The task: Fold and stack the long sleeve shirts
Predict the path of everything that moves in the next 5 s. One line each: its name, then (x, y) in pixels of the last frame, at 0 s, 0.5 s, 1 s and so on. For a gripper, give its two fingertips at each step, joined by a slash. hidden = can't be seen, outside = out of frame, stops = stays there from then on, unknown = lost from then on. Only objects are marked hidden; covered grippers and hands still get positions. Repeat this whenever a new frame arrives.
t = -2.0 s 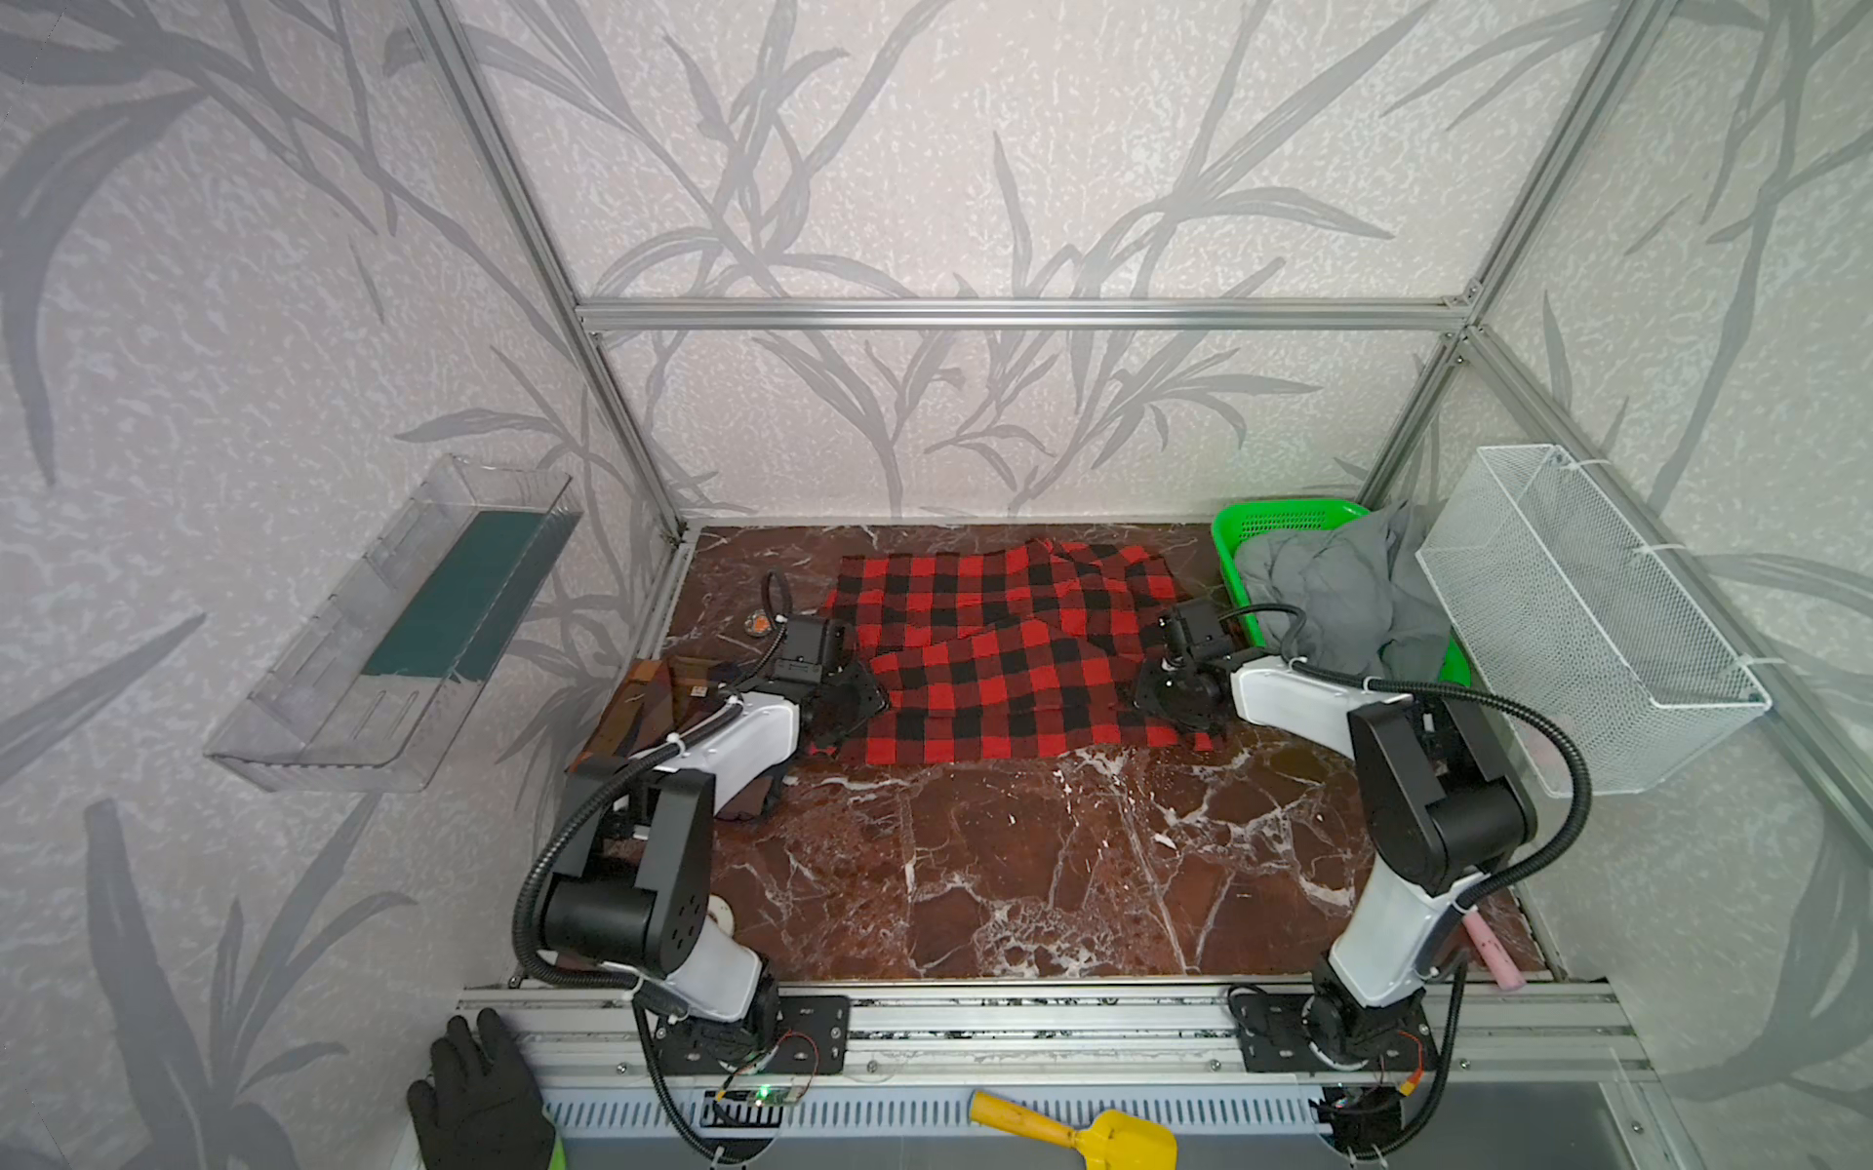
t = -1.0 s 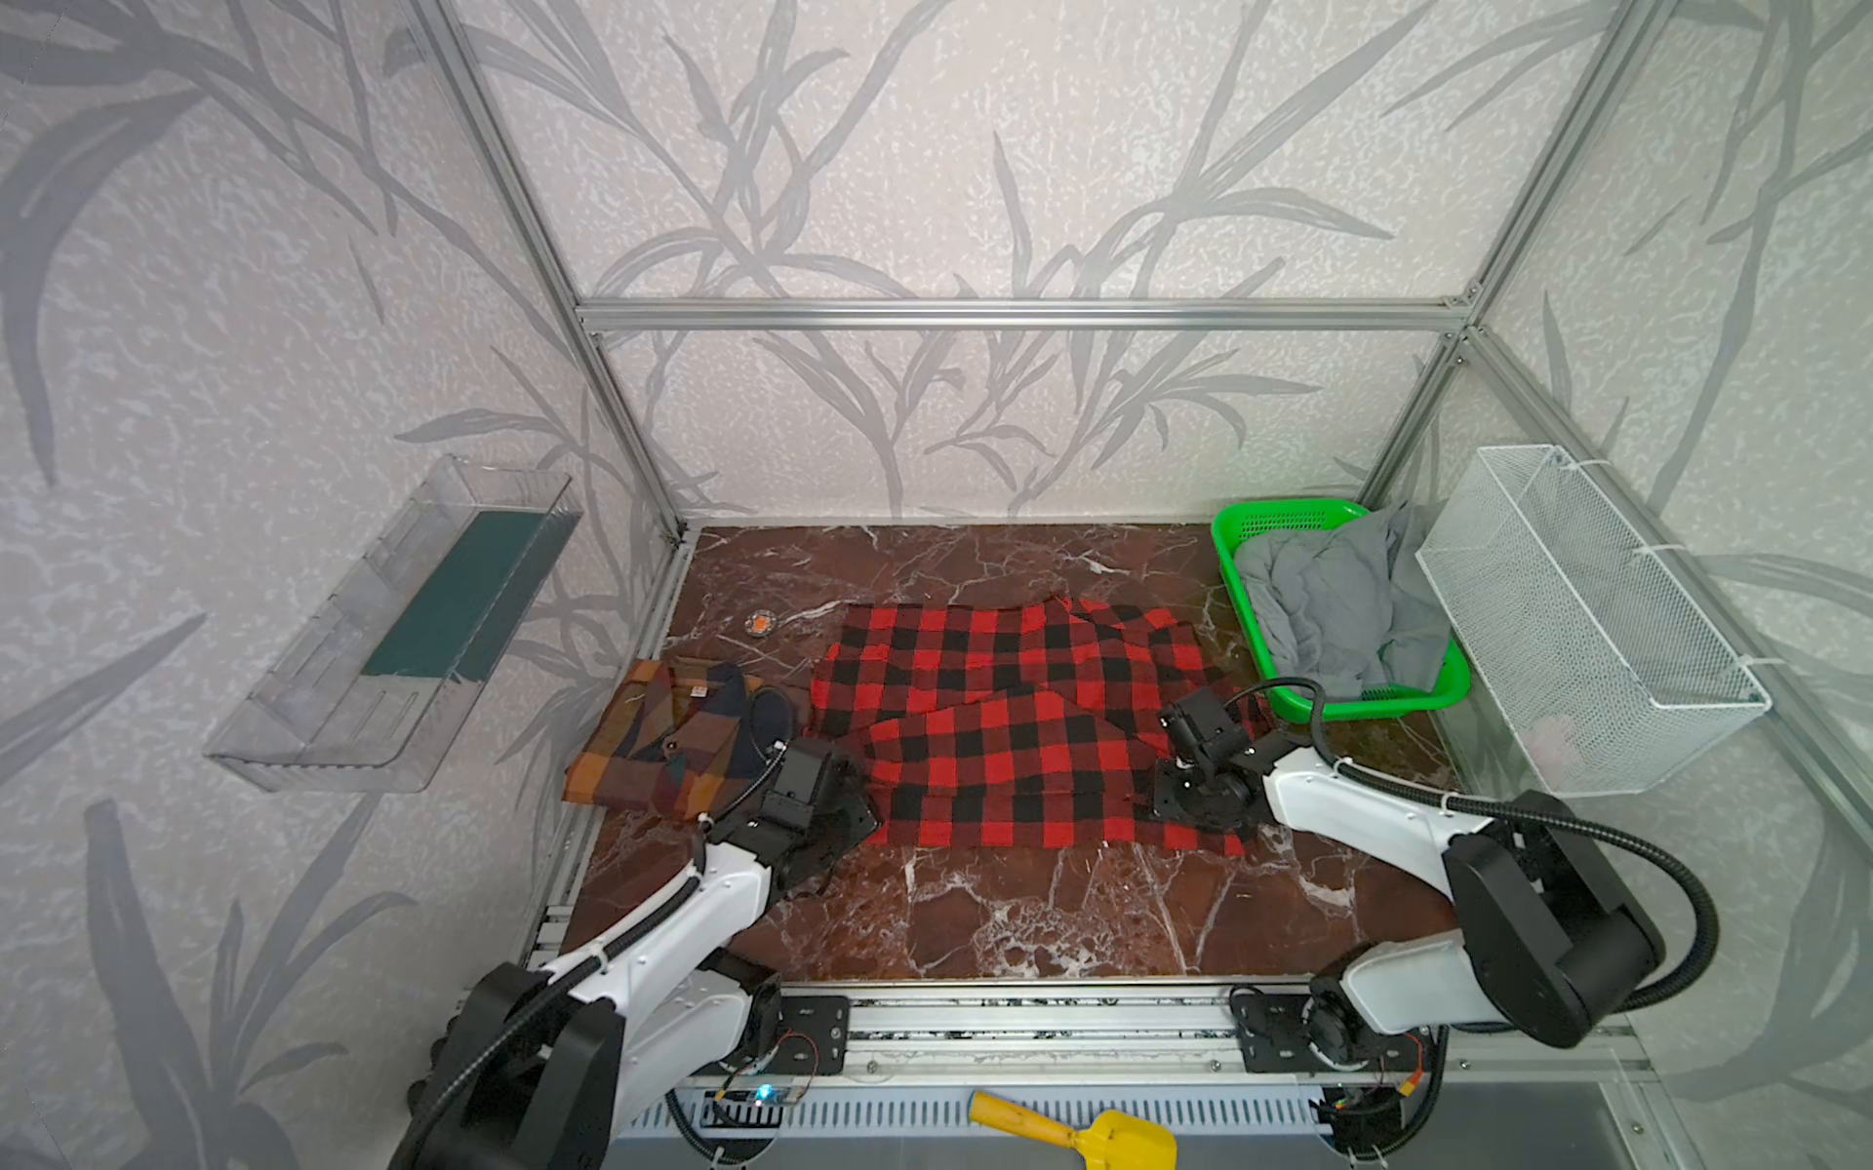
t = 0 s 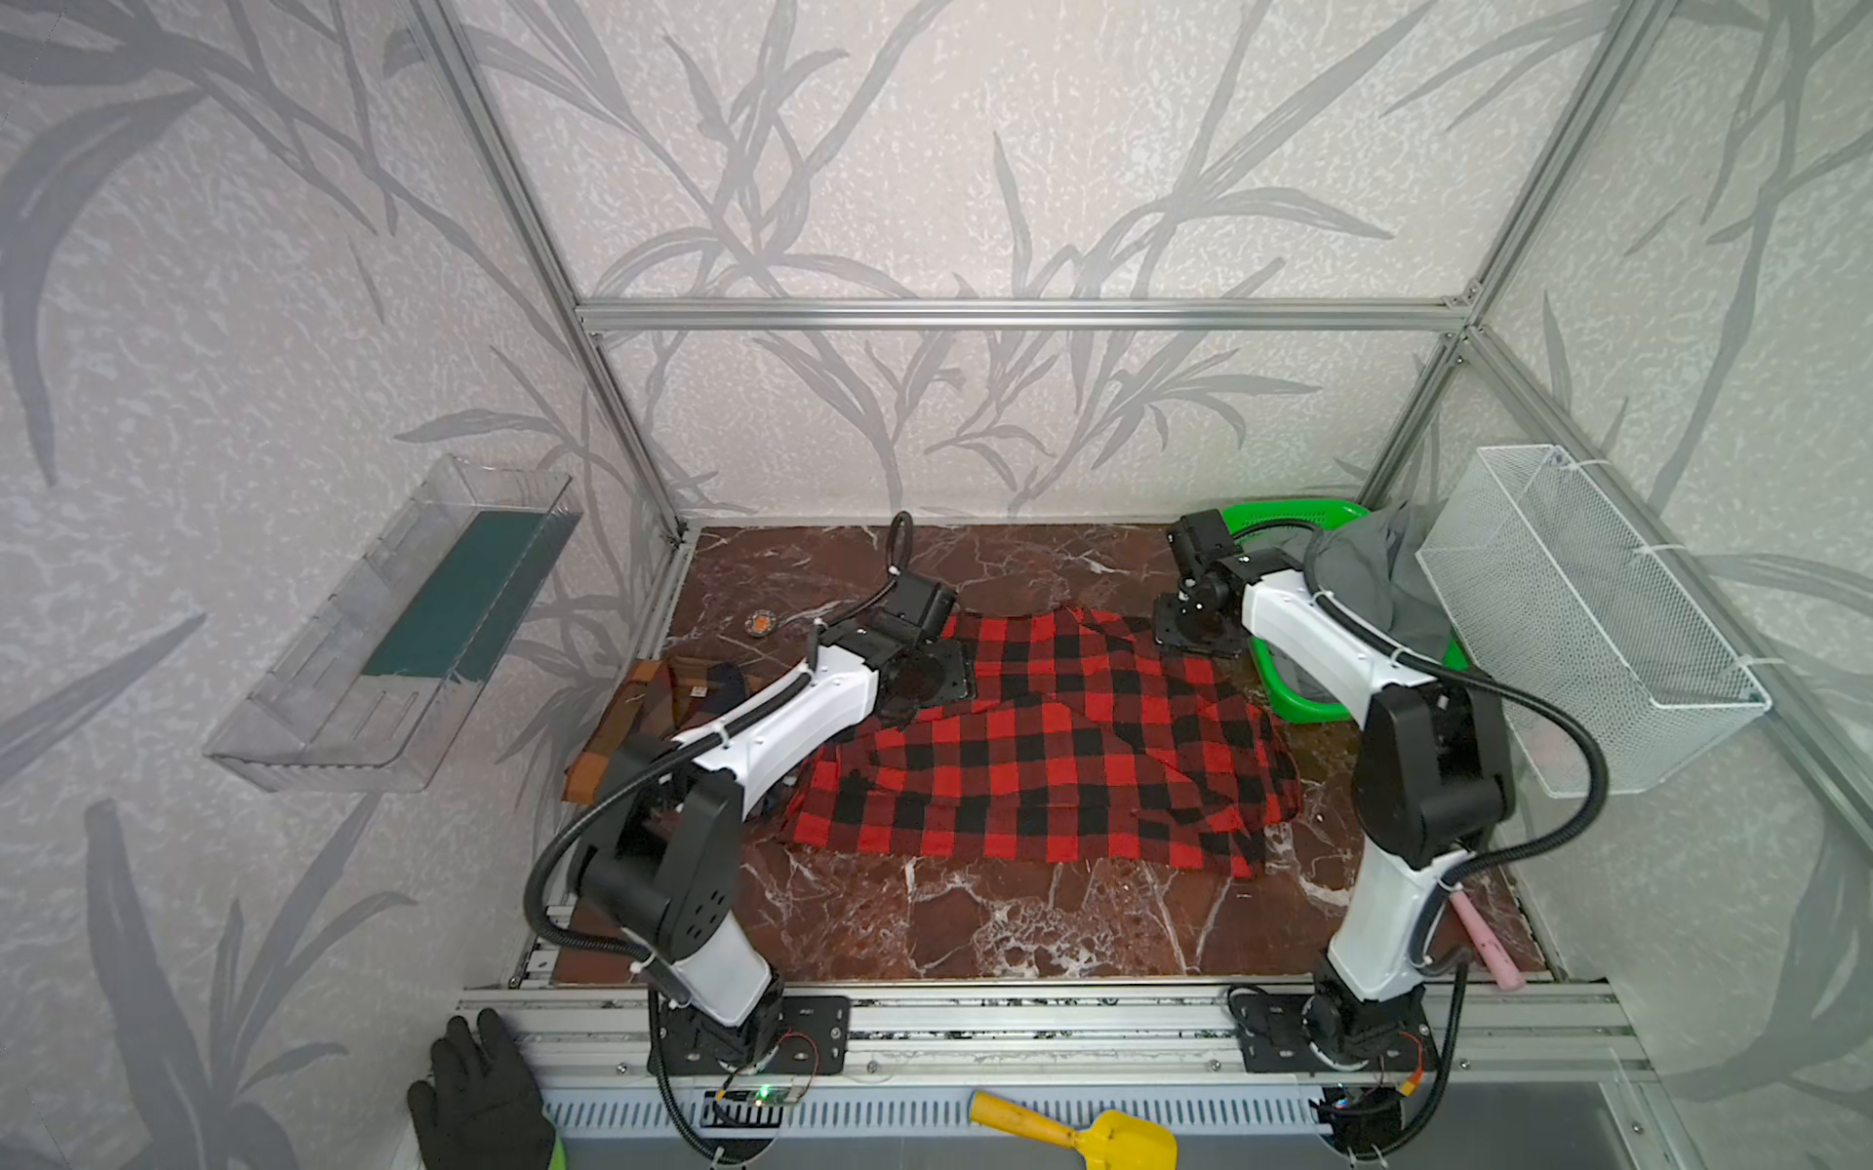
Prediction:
left gripper: (969, 693)/(942, 705) (1011, 707)/(985, 715) (1013, 713)/(989, 721) (1013, 711)/(993, 720) (1014, 711)/(996, 720) (1016, 711)/(998, 720) (1016, 711)/(998, 720) (1014, 713)/(996, 721) (1010, 717)/(992, 725) (1003, 720)/(985, 729) (995, 720)/(978, 731)
right gripper: (1156, 635)/(1176, 646) (1144, 621)/(1164, 629) (1135, 635)/(1153, 644) (1127, 651)/(1141, 661) (1119, 656)/(1132, 668) (1112, 661)/(1124, 676) (1122, 663)/(1138, 680) (1111, 674)/(1123, 686) (1116, 646)/(1125, 655) (1094, 655)/(1103, 664) (1058, 712)/(1070, 726)

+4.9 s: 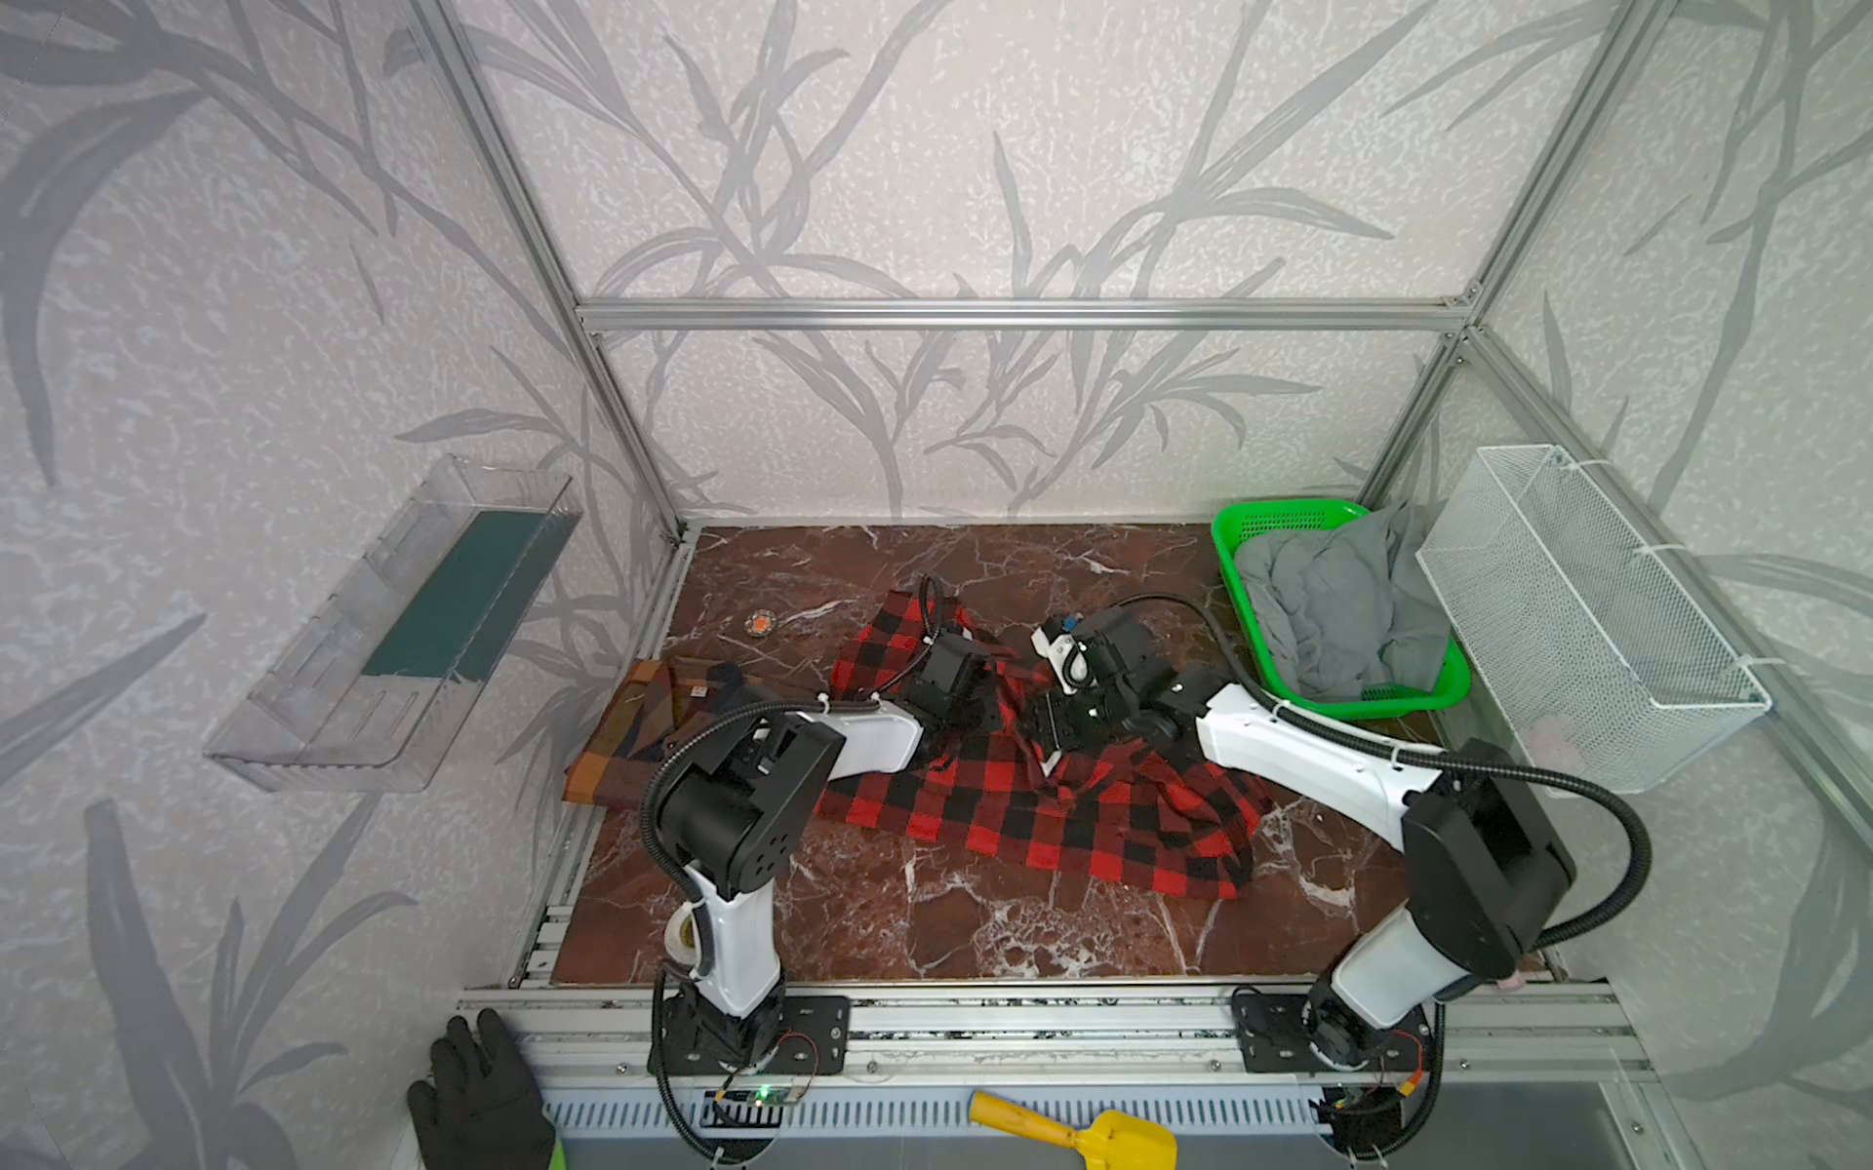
red and black plaid shirt: (1036, 760) (1036, 760) (1036, 760) (1036, 760) (1036, 760) (1036, 760) (1039, 755) (1058, 727) (1065, 708) (1038, 724) (1033, 725)
left gripper: (995, 720)/(978, 731) (995, 720)/(978, 731) (995, 720)/(978, 731) (995, 720)/(978, 731) (995, 720)/(978, 731) (995, 720)/(978, 731) (998, 720)/(980, 731) (1009, 711)/(991, 723) (1007, 714)/(989, 725) (949, 711)/(929, 723) (917, 622)/(894, 637)
right gripper: (1033, 728)/(1045, 740) (1114, 673)/(1126, 691) (1103, 656)/(1119, 670) (1094, 640)/(1112, 652) (1090, 638)/(1107, 648) (1097, 635)/(1106, 641) (1133, 586)/(1142, 592) (1225, 438)/(1231, 449) (1255, 331)/(1261, 342) (1223, 355)/(1228, 367) (1224, 369)/(1230, 381)

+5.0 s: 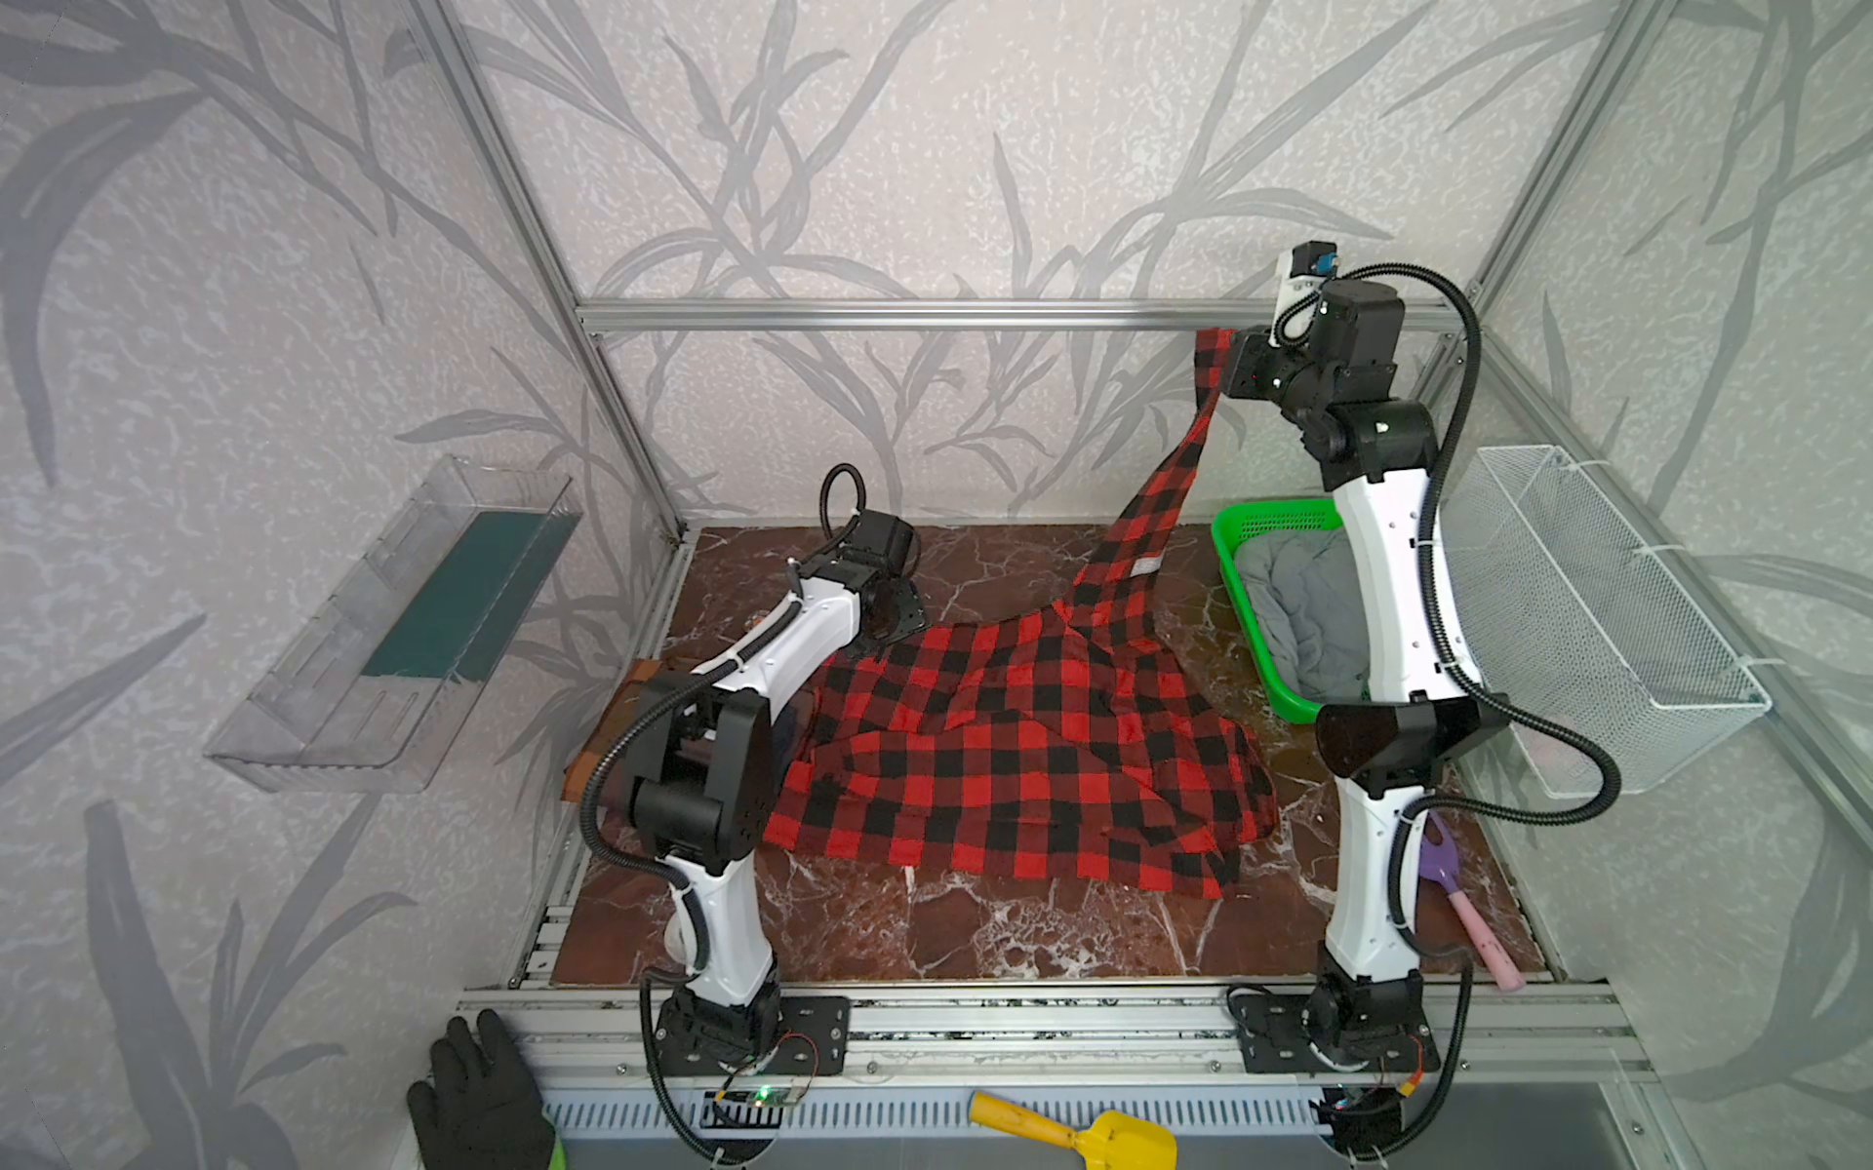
red and black plaid shirt: (1033, 725) (1033, 725) (1033, 725) (1033, 725) (1033, 723) (1028, 722) (1027, 732) (1027, 749) (1027, 767) stops
left gripper: (919, 623)/(895, 638) (895, 610)/(871, 622) (887, 609)/(865, 619) (887, 610)/(868, 619) (889, 606)/(874, 615) (869, 594)/(856, 600) (861, 631)/(849, 636) (847, 668)/(836, 675) (838, 703)/(826, 712) (831, 735)/(819, 744) (830, 745)/(818, 754)
right gripper: (1223, 369)/(1229, 380) (1232, 375)/(1238, 387) (1235, 375)/(1241, 387) (1237, 374)/(1242, 386) (1243, 374)/(1248, 386) (1239, 405)/(1245, 417) (1266, 476)/(1272, 487) (1293, 563)/(1299, 575) (1304, 655)/(1310, 666) (1329, 720)/(1335, 732) (1296, 770)/(1302, 781)

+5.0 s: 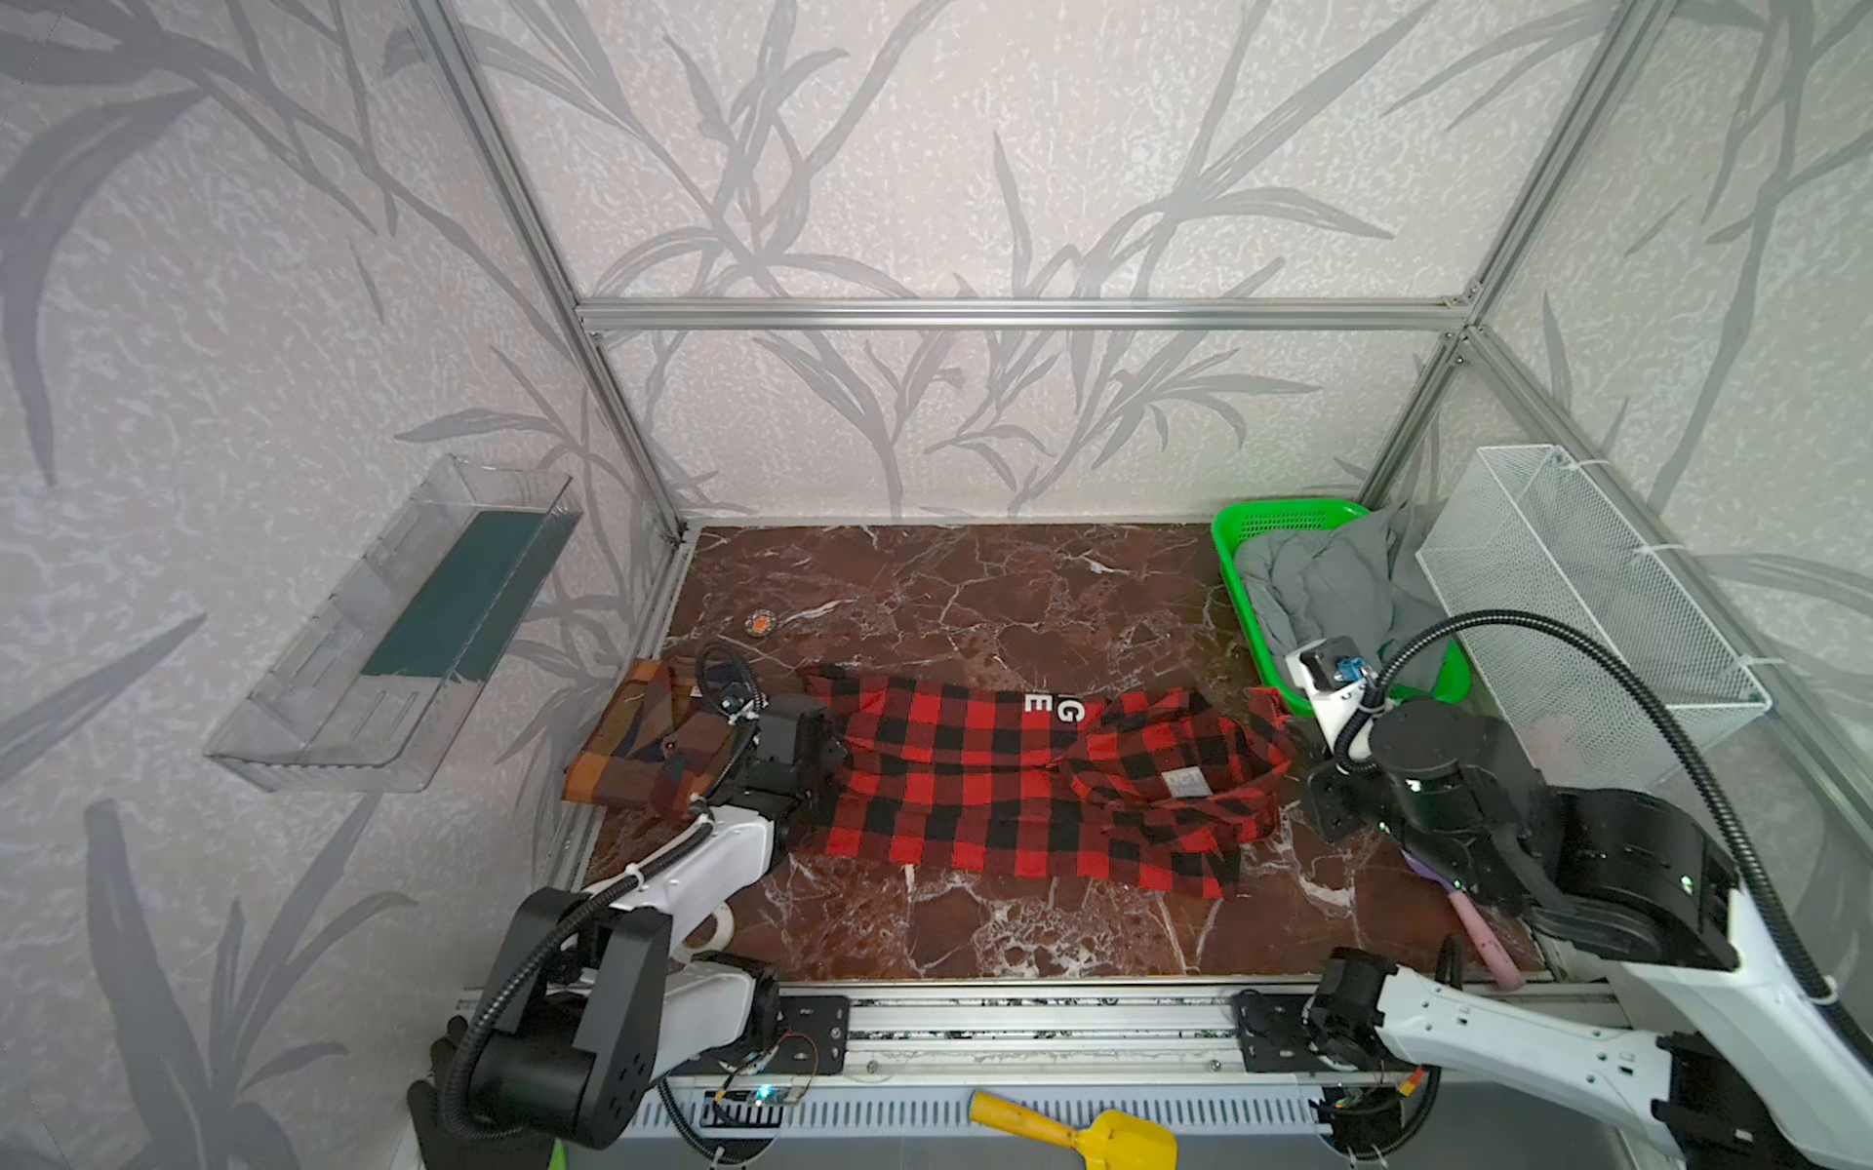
left gripper: (831, 746)/(819, 755) (819, 728)/(802, 740) (802, 722)/(778, 740) (767, 711)/(743, 731) (755, 706)/(731, 726) (752, 705)/(729, 725) (754, 703)/(731, 723) (755, 701)/(732, 722) (755, 700)/(732, 722) (764, 697)/(742, 722) (800, 707)/(780, 733)
right gripper: (1299, 769)/(1305, 781) (1255, 775)/(1261, 787) (1083, 725)/(1092, 737) (954, 708)/(963, 720) (883, 720)/(892, 732) (860, 718)/(869, 729) (888, 682)/(897, 693) (881, 686)/(891, 697) (848, 725)/(859, 736) (918, 687)/(932, 704) (1065, 670)/(1079, 688)

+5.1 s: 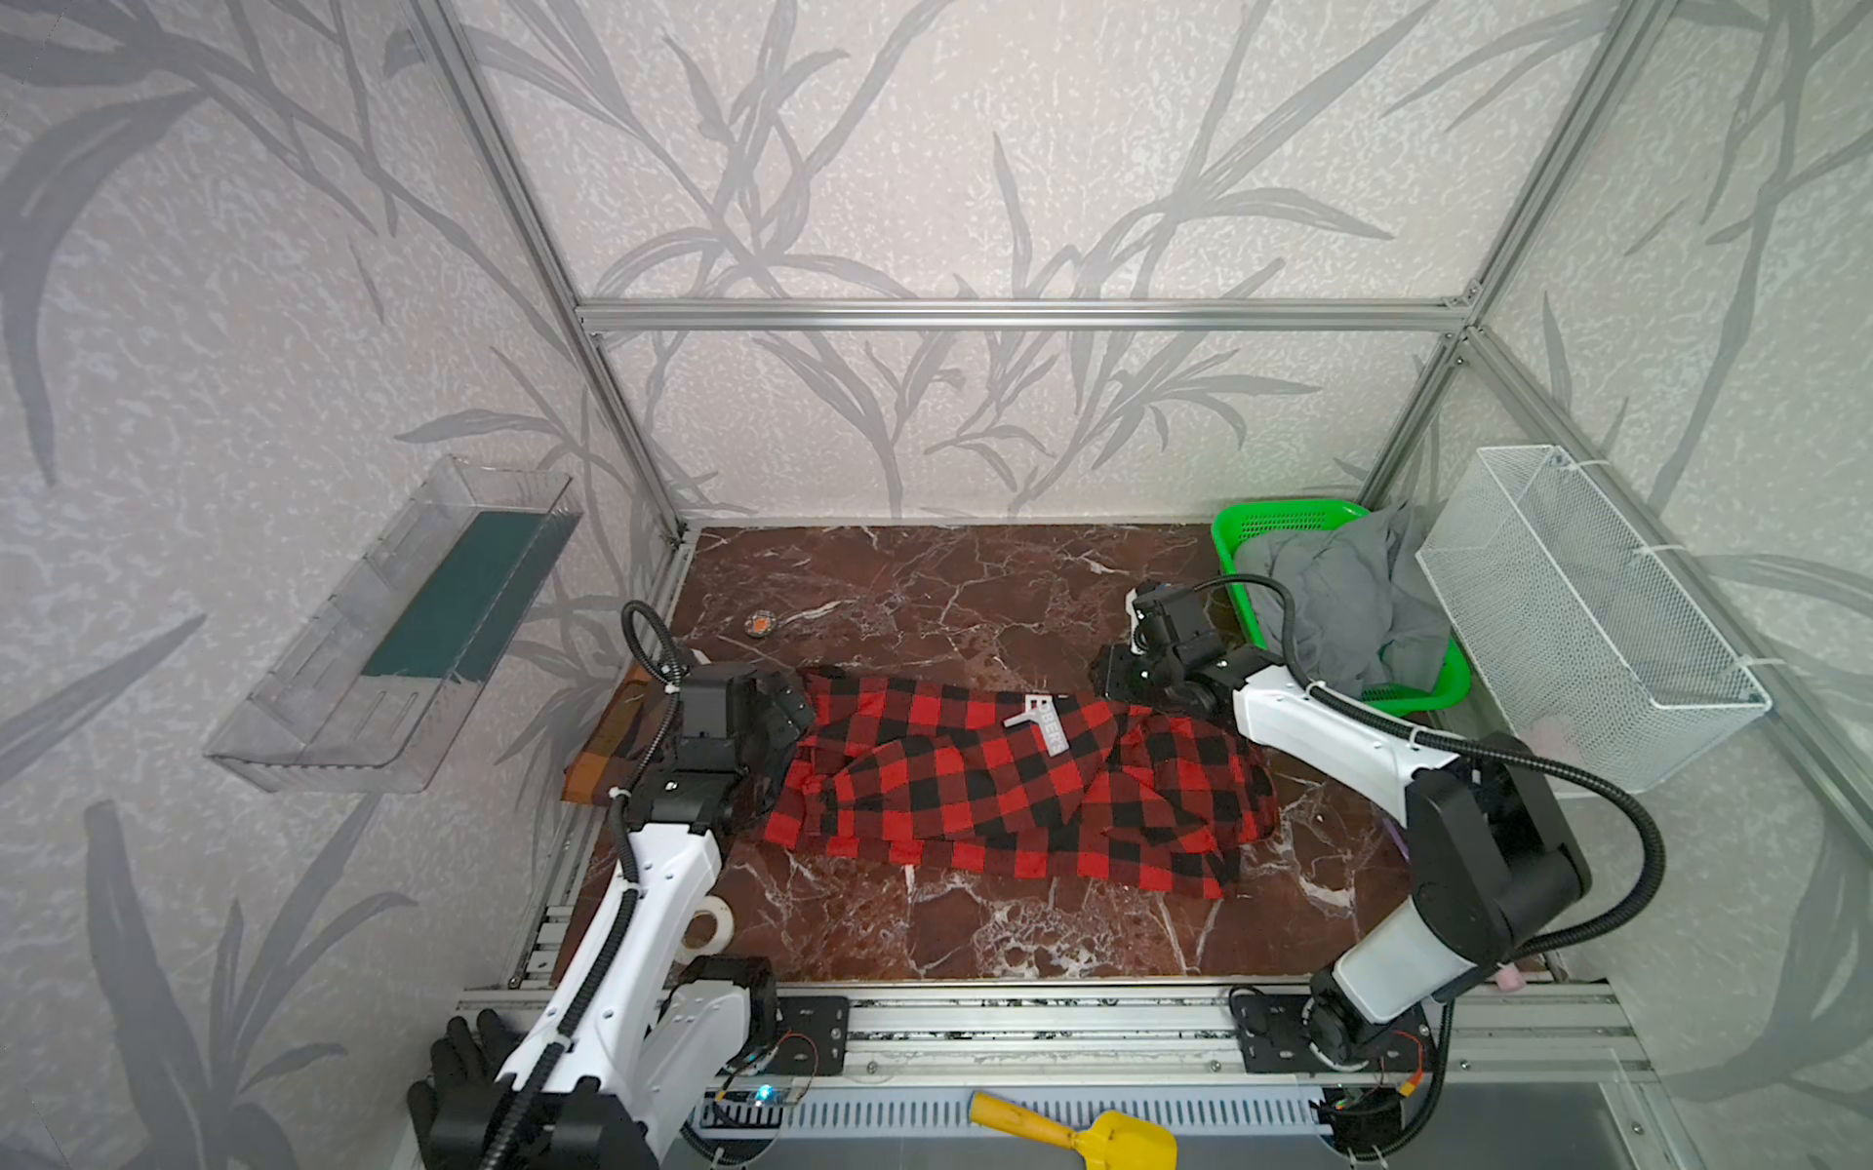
left gripper: (811, 711)/(790, 737) (869, 769)/(846, 790) (857, 799)/(837, 816) (855, 796)/(842, 809) (859, 770)/(847, 782) (865, 721)/(853, 731) (871, 701)/(859, 710) (873, 702)/(862, 710) (875, 705)/(863, 714) (890, 728)/(872, 740) (890, 758)/(872, 772)
right gripper: (1095, 676)/(1109, 693) (1097, 693)/(1115, 711) (1097, 690)/(1115, 708) (1097, 693)/(1113, 710) (1102, 700)/(1114, 713) (1108, 704)/(1120, 716) (1112, 707)/(1123, 719) (1120, 713)/(1132, 725) (1130, 720)/(1141, 731) (1127, 693)/(1138, 705) (1103, 684)/(1118, 702)

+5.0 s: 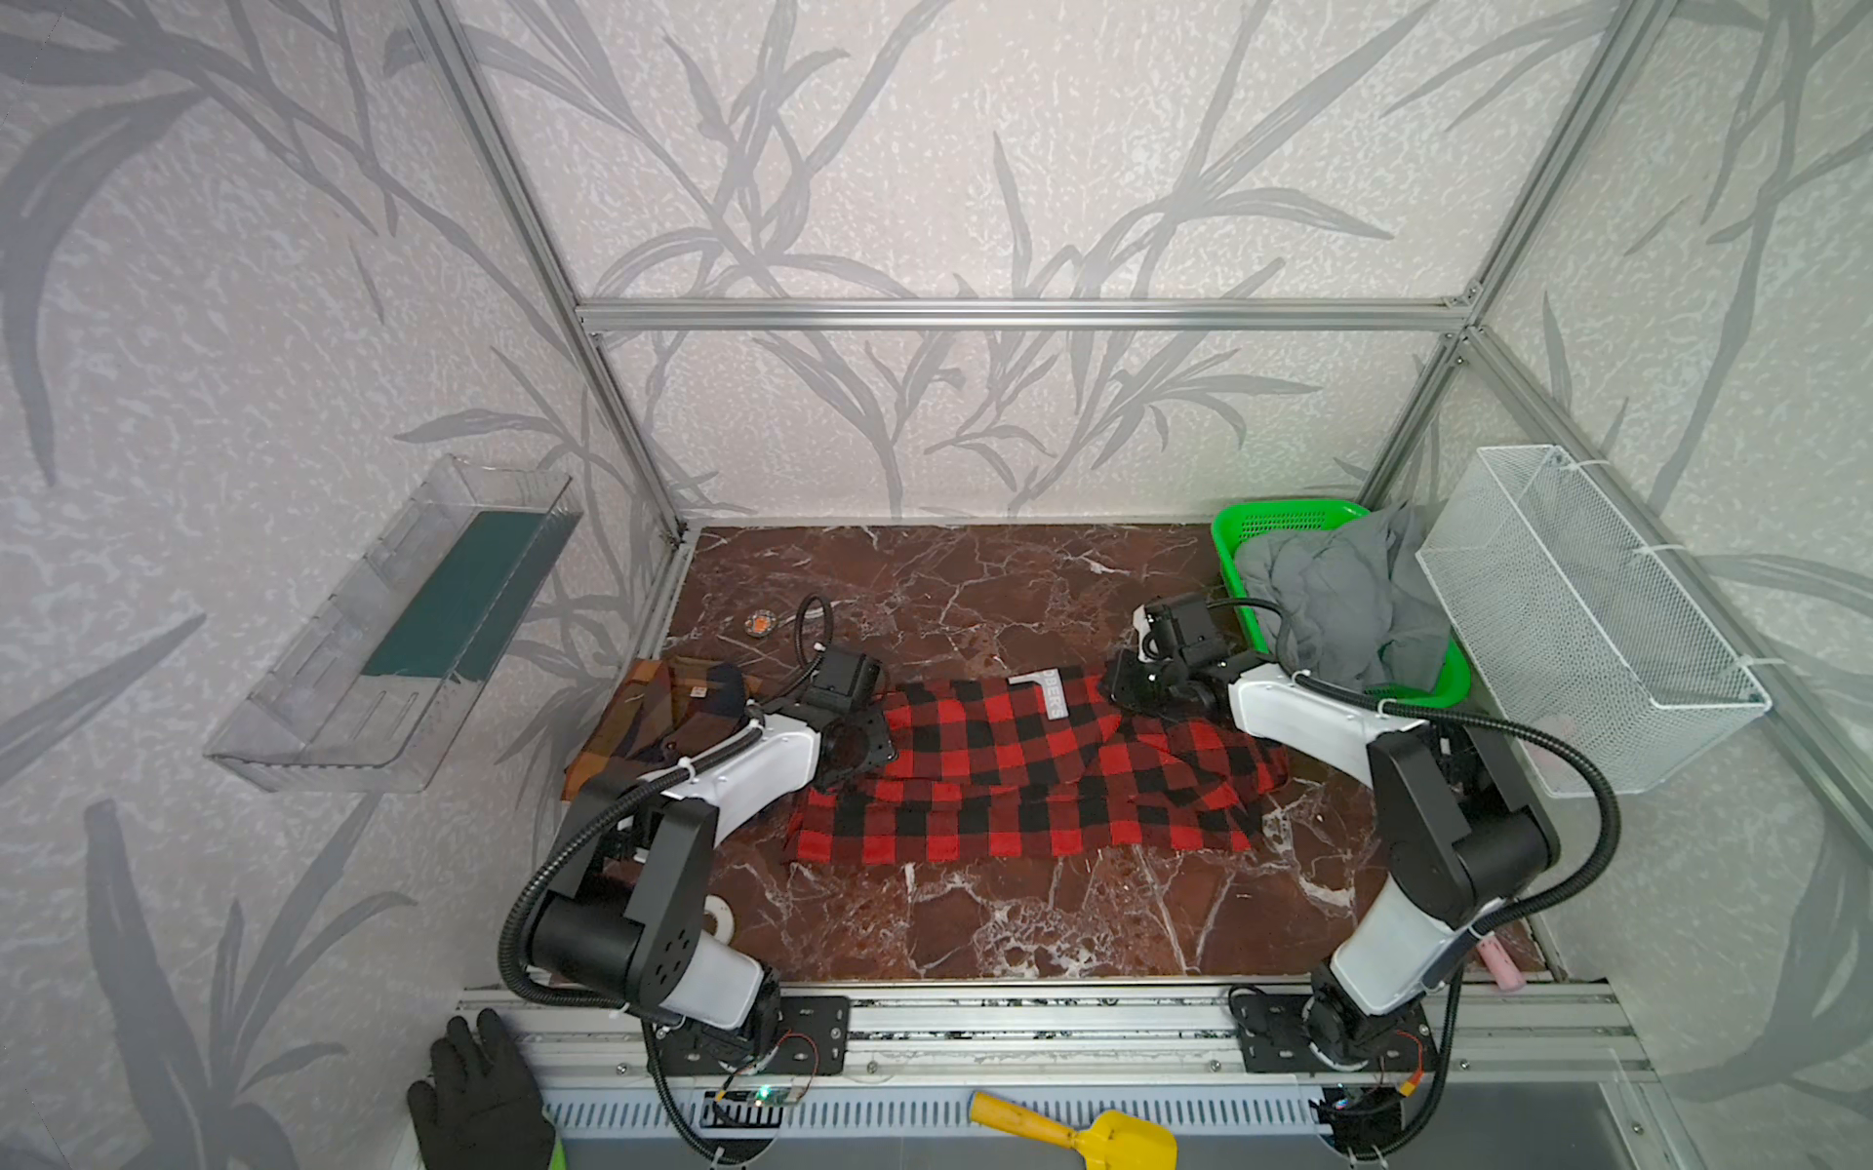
left gripper: (890, 758)/(872, 772) (892, 766)/(876, 778) (895, 793)/(880, 805) (912, 844)/(897, 855) (951, 870)/(934, 887) (940, 861)/(924, 877) (916, 844)/(901, 857) (922, 855)/(908, 867) (975, 907)/(963, 921) (1004, 886)/(989, 910) (942, 895)/(928, 918)
right gripper: (1103, 684)/(1118, 702) (1085, 710)/(1099, 723) (1068, 706)/(1081, 718) (1044, 683)/(1056, 695) (1030, 672)/(1044, 683) (1030, 701)/(1045, 713) (1034, 740)/(1048, 752) (1044, 748)/(1058, 759) (1065, 708)/(1077, 720) (1103, 661)/(1118, 679) (1030, 705)/(1045, 722)

